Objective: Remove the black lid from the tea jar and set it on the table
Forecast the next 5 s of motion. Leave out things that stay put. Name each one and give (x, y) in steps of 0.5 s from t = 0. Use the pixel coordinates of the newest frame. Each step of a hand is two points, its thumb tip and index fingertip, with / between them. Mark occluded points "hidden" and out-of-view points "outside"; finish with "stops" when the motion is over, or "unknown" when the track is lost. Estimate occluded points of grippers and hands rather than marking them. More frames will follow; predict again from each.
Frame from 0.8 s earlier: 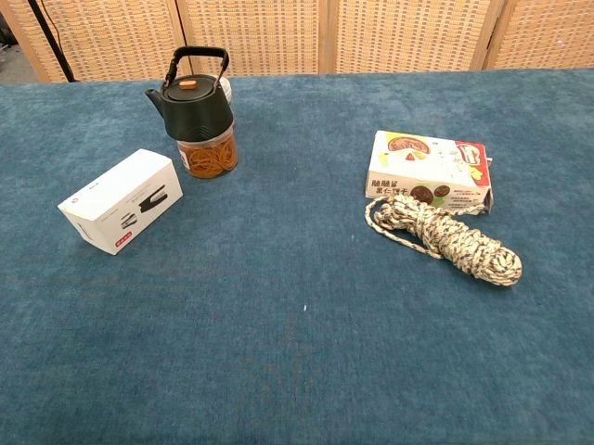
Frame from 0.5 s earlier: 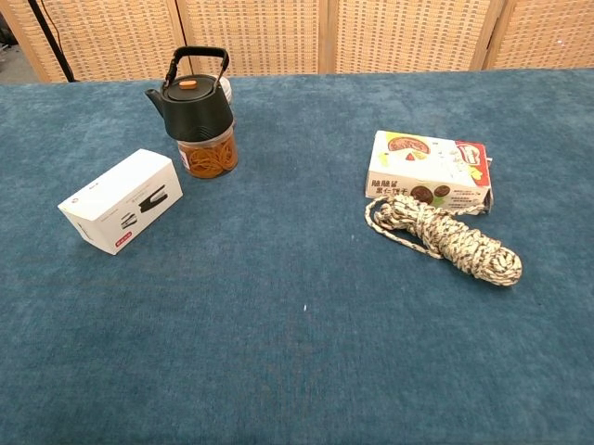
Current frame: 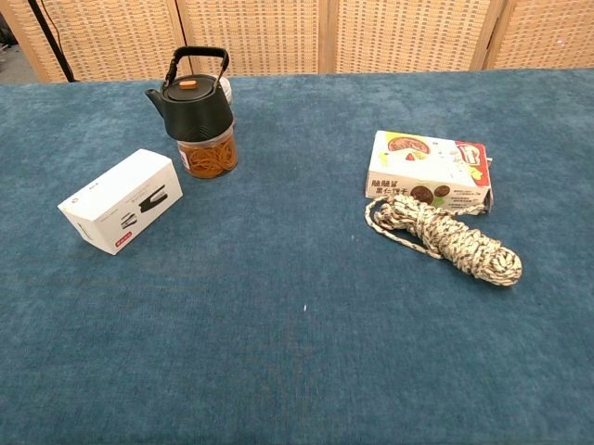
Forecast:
black lid with orange knob: (190, 88) (190, 88) (190, 88) (190, 88) (190, 88) (190, 88) (188, 73) (205, 75) (239, 131) (249, 202) (249, 231)
five-fingered robot hand: outside (63, 13)/(71, 0) (156, 55)/(165, 45) (177, 74)/(186, 62) (182, 82)/(190, 71) (185, 89)/(192, 78) (181, 74)/(188, 61) (195, 73)/(205, 59) (228, 127)/(242, 115) (239, 200)/(253, 188) (240, 230)/(253, 217)

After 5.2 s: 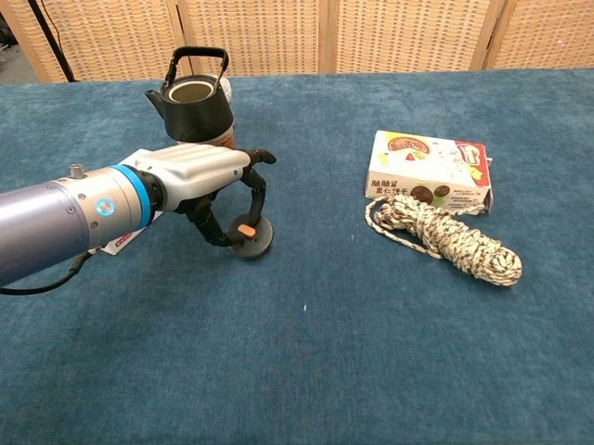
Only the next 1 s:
five-fingered robot hand: (240, 236)/(252, 223) (226, 207)/(276, 124) (62, 114)/(35, 82)

